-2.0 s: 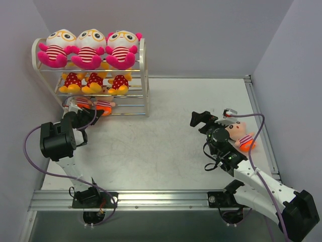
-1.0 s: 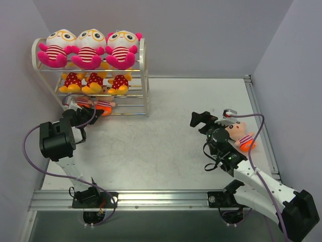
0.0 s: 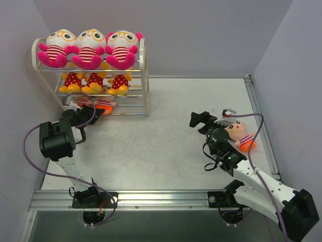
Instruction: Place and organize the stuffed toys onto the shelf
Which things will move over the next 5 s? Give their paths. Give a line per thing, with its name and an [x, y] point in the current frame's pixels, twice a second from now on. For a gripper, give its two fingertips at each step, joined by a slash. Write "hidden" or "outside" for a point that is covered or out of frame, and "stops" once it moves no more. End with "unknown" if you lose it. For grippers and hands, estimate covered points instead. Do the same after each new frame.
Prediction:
boy doll in orange shorts: [240, 135] [240, 135] [240, 135] [240, 135] [240, 135] [240, 135] [240, 135] [239, 135] [236, 134] [217, 124] [199, 115]
robot's left gripper: [102, 112]/[104, 110] [98, 115]/[102, 110] [96, 121]/[100, 114] [82, 118]/[89, 109] [83, 114]/[99, 109] [89, 119]/[108, 120] [93, 120]/[112, 125] [96, 121]/[115, 126] [100, 121]/[118, 127] [104, 121]/[121, 128] [115, 125]/[130, 130]
robot's right gripper: [193, 113]/[209, 118] [193, 113]/[209, 118] [192, 113]/[208, 118] [191, 113]/[208, 118] [205, 107]/[222, 118] [234, 116]/[248, 129] [232, 118]/[249, 126] [228, 123]/[246, 126] [227, 127]/[240, 128] [220, 122]/[222, 123] [197, 107]/[199, 108]

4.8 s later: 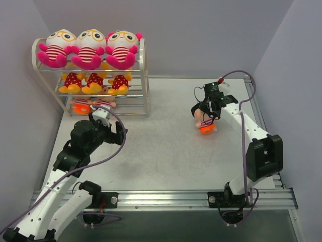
boy doll in orange shorts: [204, 117] [191, 111] [181, 107] [178, 106] [178, 107] [168, 109] [150, 118] [131, 125] [126, 122] [129, 113] [130, 106]
robot's left gripper: [111, 123]/[127, 129] [127, 127]/[142, 131] [154, 129]/[169, 133] [162, 124]/[177, 128] [170, 121]/[174, 122] [166, 123]/[166, 123] [151, 134]/[151, 134] [129, 138]/[129, 138] [128, 139]/[128, 139] [130, 127]/[130, 127] [131, 119]/[131, 119]
robot's right gripper: [203, 109]/[204, 110] [192, 106]/[193, 108] [186, 103]/[186, 104] [184, 102]/[184, 104] [182, 103]/[182, 105] [180, 100]/[182, 112] [180, 98]/[188, 113] [196, 97]/[208, 110] [205, 100]/[219, 113] [211, 100]/[226, 113] [213, 101]/[229, 113]

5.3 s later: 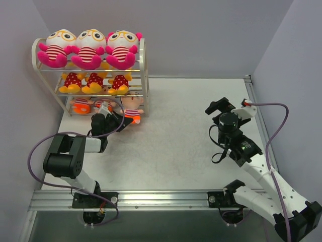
boy doll in orange shorts: [131, 106] [132, 103] [132, 102] [132, 102] [133, 102] [134, 103] [134, 105] [132, 106] [130, 102] [129, 99] [130, 99]
robot's left gripper: [132, 119]/[132, 119] [132, 115]/[132, 115] [132, 114]/[132, 114] [131, 114]/[132, 114] [130, 115]/[132, 114] [129, 114]/[131, 113] [128, 118]/[128, 117] [127, 119]/[127, 118] [124, 114]/[124, 113] [125, 109]/[125, 109] [127, 111]/[127, 111]

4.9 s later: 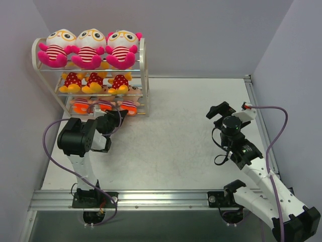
robot's left gripper: [127, 111]/[127, 111] [126, 112]/[127, 109] [125, 117]/[128, 111] [119, 118]/[123, 111] [100, 112]/[108, 106] [91, 112]/[106, 107] [83, 107]/[102, 105] [87, 107]/[104, 105] [103, 99]/[113, 95] [105, 95]/[114, 91] [109, 90]/[113, 88]
robot's right gripper: [213, 107]/[228, 118] [212, 107]/[227, 118] [211, 107]/[227, 118] [213, 108]/[229, 119] [216, 107]/[232, 118] [219, 105]/[238, 115] [225, 104]/[246, 112] [231, 102]/[253, 110] [229, 104]/[252, 111] stops

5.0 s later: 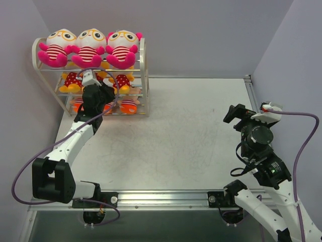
robot's left gripper: [110, 90]/[113, 88] [110, 87]/[111, 86] [108, 87]/[111, 86] [106, 90]/[110, 88] [106, 89]/[110, 87] [106, 88]/[111, 86] [102, 89]/[111, 84] [86, 103]/[102, 95] [34, 130]/[58, 124] [23, 154]/[46, 144] [25, 153]/[48, 144]
robot's right gripper: [231, 105]/[254, 113] [231, 106]/[254, 113] [231, 106]/[254, 113] [231, 106]/[254, 113] [230, 106]/[253, 113] [230, 106]/[253, 113] [230, 107]/[252, 114] [231, 106]/[254, 113] [247, 106]/[272, 113] [258, 116]/[285, 124] [259, 117]/[286, 125]

